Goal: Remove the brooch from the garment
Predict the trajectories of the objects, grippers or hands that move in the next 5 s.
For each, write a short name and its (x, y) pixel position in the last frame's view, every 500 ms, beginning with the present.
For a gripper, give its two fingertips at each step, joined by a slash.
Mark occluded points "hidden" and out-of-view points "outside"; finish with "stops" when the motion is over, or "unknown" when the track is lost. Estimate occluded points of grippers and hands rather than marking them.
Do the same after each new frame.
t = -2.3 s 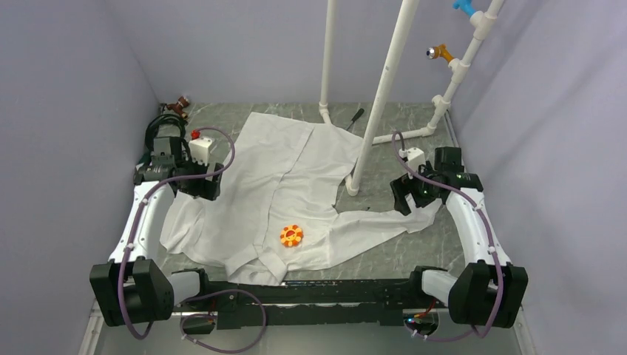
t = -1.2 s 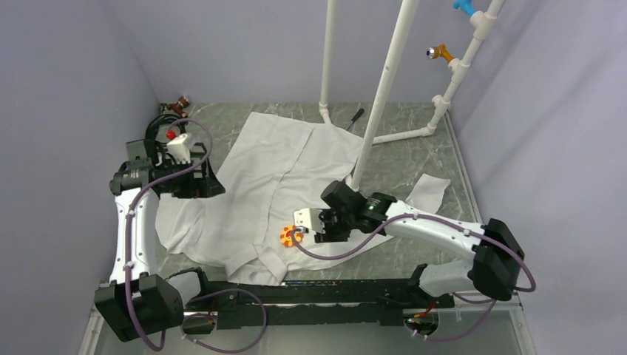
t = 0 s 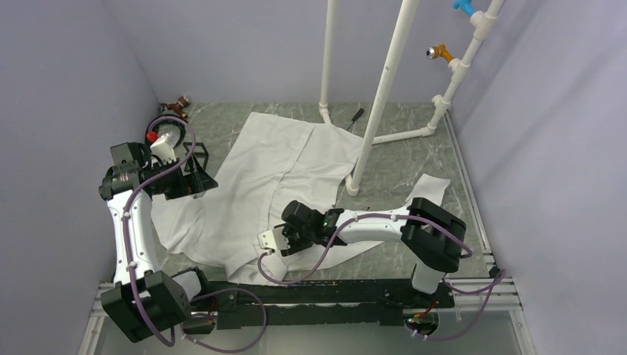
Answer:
orange and yellow flower brooch: hidden (289, 231) (290, 232) (292, 233) (297, 234) (299, 235) (300, 232) (302, 228) (303, 225) stops
robot's left gripper: (195, 189)/(216, 183) (195, 189)/(217, 183) (199, 187)/(220, 184) (213, 189)/(231, 190) (237, 204)/(250, 205) (251, 205)/(259, 210) (259, 212)/(265, 213) (272, 220)/(278, 222) (288, 218)/(293, 220) (288, 219)/(294, 223) (293, 221)/(298, 228)
robot's right gripper: (293, 243)/(289, 232) (290, 236)/(290, 236) (289, 229)/(289, 228) (293, 227)/(293, 227) (298, 229)/(298, 229) (303, 232)/(303, 232) (304, 229)/(304, 229) (303, 221)/(303, 220) (308, 220)/(308, 220) stops

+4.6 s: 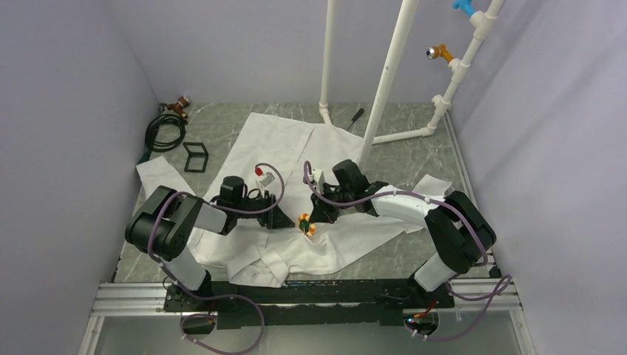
robot's left gripper: (289, 220)/(295, 224) (294, 220)/(298, 227) (296, 218)/(297, 225) (297, 226)/(297, 227) (294, 226)/(294, 226) (294, 234)/(294, 234) (294, 234)/(294, 234) (294, 234)/(294, 234) (291, 229)/(293, 232) (285, 224)/(290, 228) (289, 221)/(292, 226)
robot's right gripper: (310, 220)/(310, 220) (308, 219)/(308, 219) (306, 221)/(306, 220) (306, 221)/(306, 220) (306, 222)/(306, 221) (308, 239)/(308, 233) (303, 241)/(305, 231) (301, 238)/(302, 235) (300, 236)/(301, 235) (300, 229)/(301, 228) (300, 229)/(301, 228)

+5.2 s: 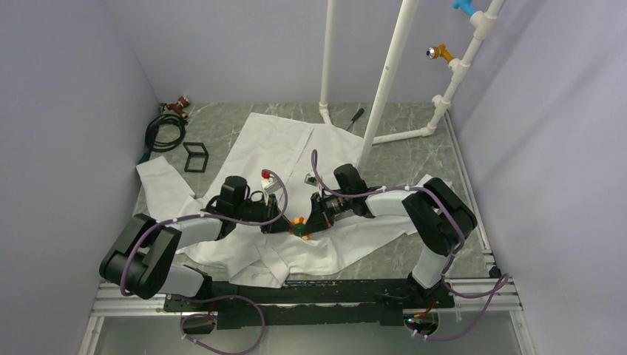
orange and yellow flower brooch: (300, 228) (303, 236) (305, 241) (303, 244) (302, 243) stops
robot's left gripper: (294, 228)/(294, 229) (298, 235)/(298, 235) (297, 239)/(297, 239) (294, 220)/(298, 235) (300, 237)/(298, 251) (298, 255)/(294, 262) (298, 251)/(298, 251) (300, 241)/(297, 251) (287, 203)/(292, 218) (289, 223)/(291, 226) (290, 229)/(293, 231)

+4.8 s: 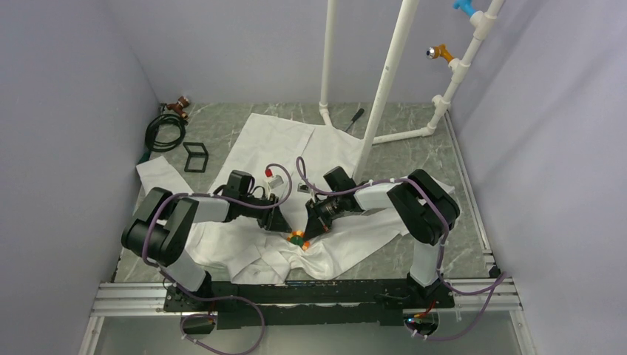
orange and yellow flower brooch: (299, 239) (300, 240) (300, 240) (300, 240) (301, 239) (299, 236) (299, 236) (298, 234) (292, 226) (292, 220) (293, 219)
robot's left gripper: (289, 228)/(292, 230) (292, 239)/(294, 241) (293, 237)/(296, 240) (295, 239)/(297, 241) (296, 239)/(296, 239) (294, 237)/(294, 237) (294, 236)/(294, 236) (293, 234)/(294, 234) (280, 212)/(286, 216) (276, 216)/(283, 219) (285, 218)/(291, 221)
robot's right gripper: (303, 239)/(303, 239) (304, 238)/(304, 238) (304, 239)/(304, 238) (304, 238)/(304, 238) (303, 240)/(304, 237) (301, 239)/(302, 237) (298, 239)/(300, 238) (298, 238)/(298, 237) (294, 228)/(294, 227) (294, 222)/(295, 222) (294, 222)/(295, 222)

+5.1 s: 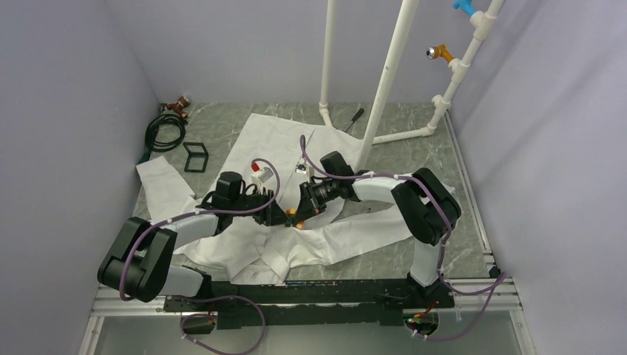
orange and yellow flower brooch: (293, 219) (293, 218) (294, 218) (294, 219) (295, 220) (296, 222) (297, 223) (295, 222) (296, 220) (300, 217) (302, 208)
robot's left gripper: (286, 217)/(291, 220) (288, 217)/(290, 218) (288, 215)/(293, 218) (281, 214)/(287, 219) (284, 224)/(290, 231) (290, 228)/(291, 230) (290, 229)/(290, 229) (288, 230)/(288, 230) (292, 221)/(295, 226) (290, 221)/(295, 231) (288, 213)/(294, 227)
robot's right gripper: (294, 221)/(295, 221) (294, 221)/(295, 220) (295, 220)/(296, 220) (296, 221)/(297, 220) (297, 221)/(298, 220) (299, 223)/(300, 222) (299, 224)/(299, 223) (297, 225)/(298, 223) (301, 222)/(302, 221) (303, 220)/(304, 219) (307, 208)/(308, 206)

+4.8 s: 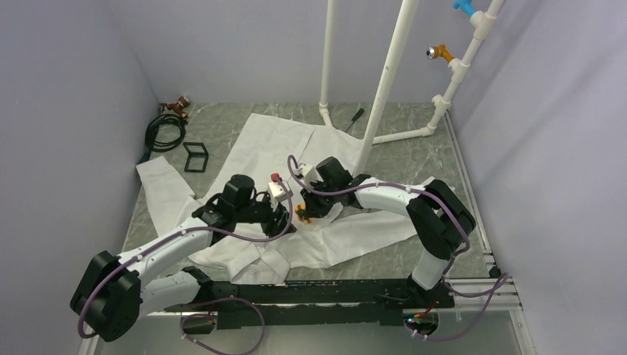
orange and yellow flower brooch: (303, 214) (300, 198) (288, 191) (278, 178) (275, 178) (275, 184) (276, 190) (277, 193) stops
robot's left gripper: (291, 217)/(296, 229) (275, 200)/(285, 217) (228, 170)/(248, 180) (238, 200)/(253, 204) (261, 199)/(270, 209) (270, 195)/(276, 209) (273, 186)/(280, 199) (272, 180)/(281, 190) (271, 181)/(280, 192) (267, 186)/(275, 193) (272, 190)/(277, 197)
robot's right gripper: (307, 215)/(308, 213) (304, 199)/(306, 198) (292, 191)/(292, 190) (279, 178)/(280, 176) (278, 182)/(279, 182) (279, 187)/(279, 186) (279, 192)/(279, 191) (280, 195)/(280, 194) stops

